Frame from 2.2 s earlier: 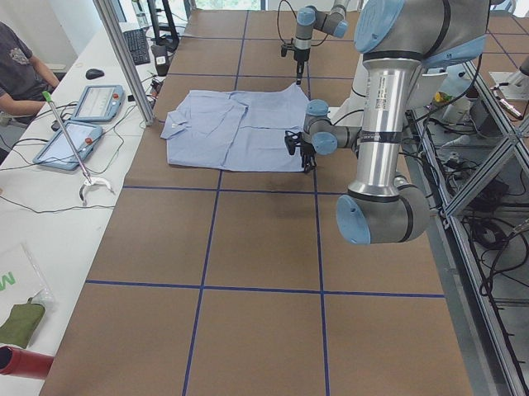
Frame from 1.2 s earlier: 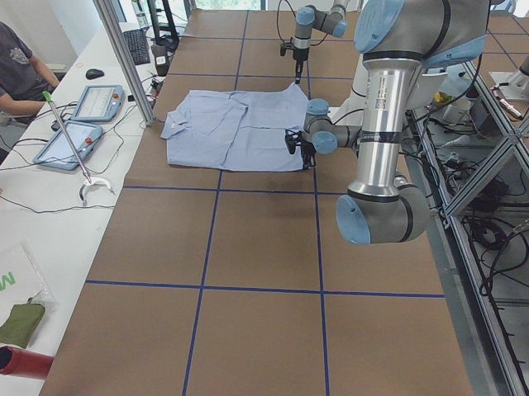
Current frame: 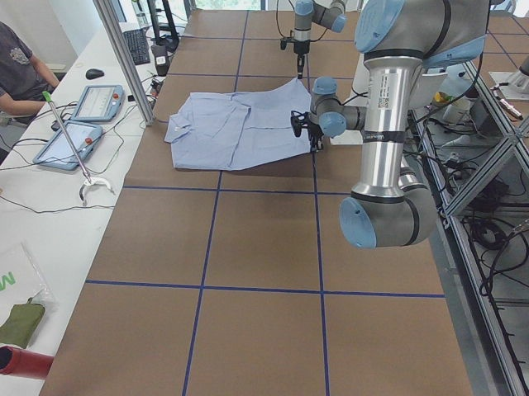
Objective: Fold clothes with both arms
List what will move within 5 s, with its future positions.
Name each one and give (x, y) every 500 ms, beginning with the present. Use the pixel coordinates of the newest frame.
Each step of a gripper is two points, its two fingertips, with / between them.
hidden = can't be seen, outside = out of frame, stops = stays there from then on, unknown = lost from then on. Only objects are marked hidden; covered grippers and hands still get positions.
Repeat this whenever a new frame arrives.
light blue shirt: (241, 127) (241, 128) (241, 128) (240, 129) (239, 129) (239, 129) (239, 129) (239, 128) (241, 127) (246, 125) (251, 122)
robot's left gripper: (312, 153)/(312, 153) (312, 156)/(311, 156) (310, 157)/(310, 157) (308, 158)/(308, 158) (306, 158)/(306, 158) (305, 158)/(305, 158) (305, 157)/(305, 157) (308, 153)/(308, 153) (307, 151)/(307, 150) (313, 144)/(313, 144) (319, 136)/(319, 135)
robot's right gripper: (300, 79)/(300, 79) (298, 78)/(298, 78) (297, 77)/(297, 77) (296, 76)/(296, 76) (296, 76)/(296, 76) (295, 75)/(295, 75) (294, 74)/(294, 74) (292, 71)/(292, 71) (291, 69)/(291, 69) (294, 63)/(294, 63) (305, 56)/(305, 56)

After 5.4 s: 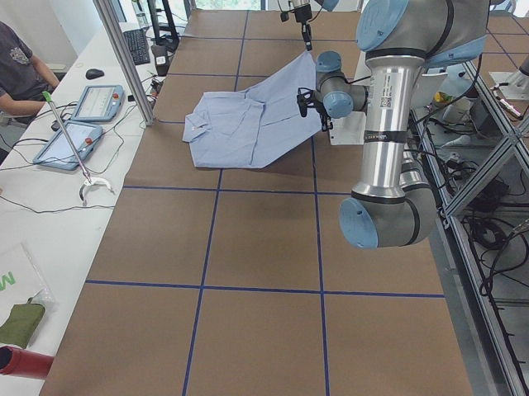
light blue shirt: (255, 120) (259, 120) (264, 120) (263, 121) (257, 124) (253, 126) (250, 126) (247, 126) (245, 126) stops
robot's left gripper: (324, 131)/(324, 131) (335, 124)/(335, 124) (338, 123)/(338, 122) (330, 126)/(330, 126) (309, 129)/(309, 129) (285, 129)/(285, 129) (267, 132)/(266, 131) (253, 132)/(253, 132) (240, 138)/(240, 137) (231, 139)/(231, 139) (224, 147)/(224, 146)
robot's right gripper: (311, 51)/(311, 51) (318, 47)/(318, 47) (315, 44)/(315, 44) (302, 47)/(302, 47) (289, 53)/(289, 53) (273, 56)/(273, 56) (261, 59)/(261, 59) (249, 60)/(249, 60) (241, 64)/(241, 64) (233, 66)/(233, 66) (229, 69)/(229, 69)

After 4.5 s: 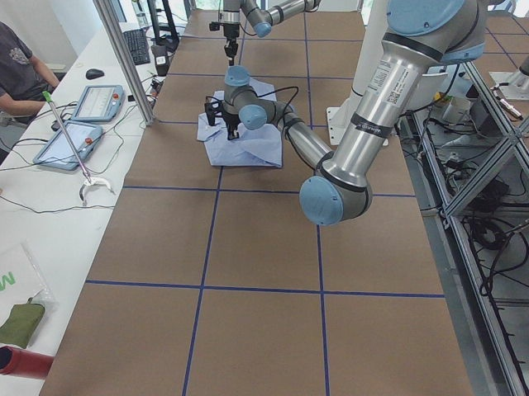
robot's left gripper: (231, 140)/(231, 139) (223, 147)/(223, 147) (221, 149)/(221, 149) (221, 149)/(221, 147) (222, 152)/(219, 138) (225, 148)/(220, 130) (230, 137)/(225, 119) (231, 131)/(226, 112) stops
robot's right gripper: (233, 66)/(233, 66) (229, 69)/(229, 69) (227, 71)/(227, 71) (226, 71)/(226, 71) (223, 71)/(227, 68) (241, 72)/(245, 68) (262, 84)/(264, 79) (263, 88)/(265, 82) (263, 87)/(265, 81) (264, 88)/(266, 82) (266, 87)/(266, 86)

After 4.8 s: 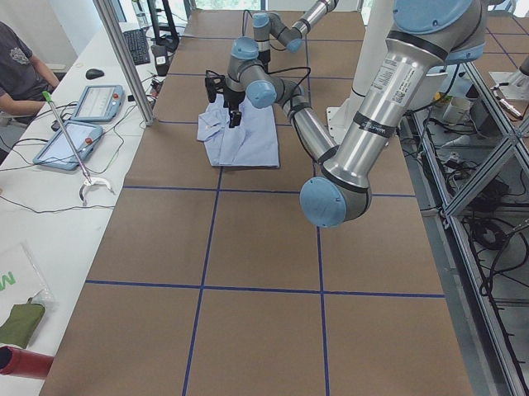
light blue shirt: (241, 128) (243, 126) (245, 124) (262, 113) (273, 107) stops
robot's left gripper: (231, 128)/(226, 109) (231, 128)/(226, 109) (232, 126)/(227, 107) (233, 125)/(227, 106) (232, 125)/(227, 106) (244, 122)/(240, 103) (286, 124)/(279, 108) (291, 135)/(283, 121) (291, 145)/(282, 132) (292, 151)/(284, 139) (291, 149)/(285, 141)
robot's right gripper: (265, 88)/(266, 84) (267, 86)/(267, 86) (275, 80)/(275, 80) (299, 69)/(299, 69) (320, 65)/(320, 65) (314, 60)/(313, 60) (294, 47)/(293, 49) (288, 43)/(287, 45) stops

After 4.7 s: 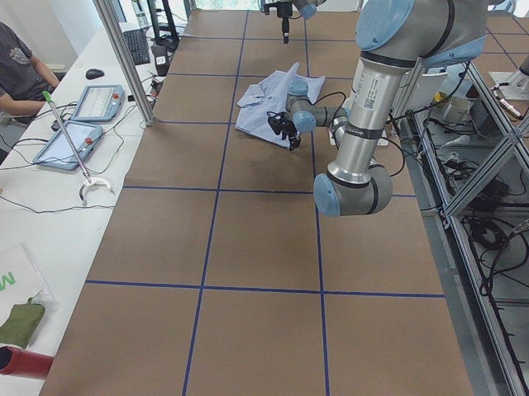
light blue shirt: (277, 107) (274, 108) (272, 109) (266, 111) (258, 115) (250, 120) (248, 122) stops
robot's left gripper: (291, 150)/(284, 139) (289, 147)/(287, 143) (285, 137)/(285, 137) (250, 143)/(250, 143) (214, 140)/(214, 139) (199, 135)/(199, 135) (196, 135)/(196, 132) (203, 137)/(202, 121) (220, 142)/(220, 124) (230, 143)/(230, 125) (233, 146)/(233, 127)
robot's right gripper: (287, 43)/(287, 44) (287, 42)/(286, 44) (285, 41)/(285, 43) (284, 40)/(283, 42) (282, 40)/(282, 41) (280, 40)/(280, 41) (278, 42)/(278, 43) (269, 48)/(269, 48) (267, 67)/(268, 63) (272, 89)/(271, 79) (270, 111)/(267, 98)

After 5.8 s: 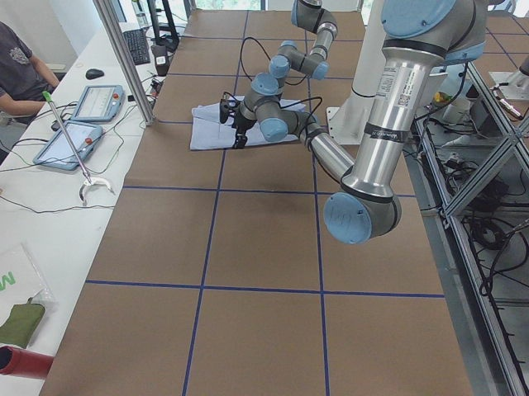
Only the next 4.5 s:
robot's left gripper: (234, 148)/(234, 129) (234, 148)/(234, 130) (235, 148)/(234, 129) (236, 147)/(235, 128) (235, 145)/(235, 127) (235, 146)/(234, 127) (238, 145)/(237, 126) (239, 144)/(238, 125) (239, 140)/(238, 121) (240, 137)/(239, 118)
robot's right gripper: (272, 121)/(269, 106) (272, 116)/(268, 102) (271, 98)/(267, 84) (271, 84)/(266, 71) (260, 91)/(255, 78) (252, 101)/(247, 89) (252, 105)/(247, 92) (248, 100)/(242, 87) (242, 89)/(236, 76) (236, 84)/(231, 71)

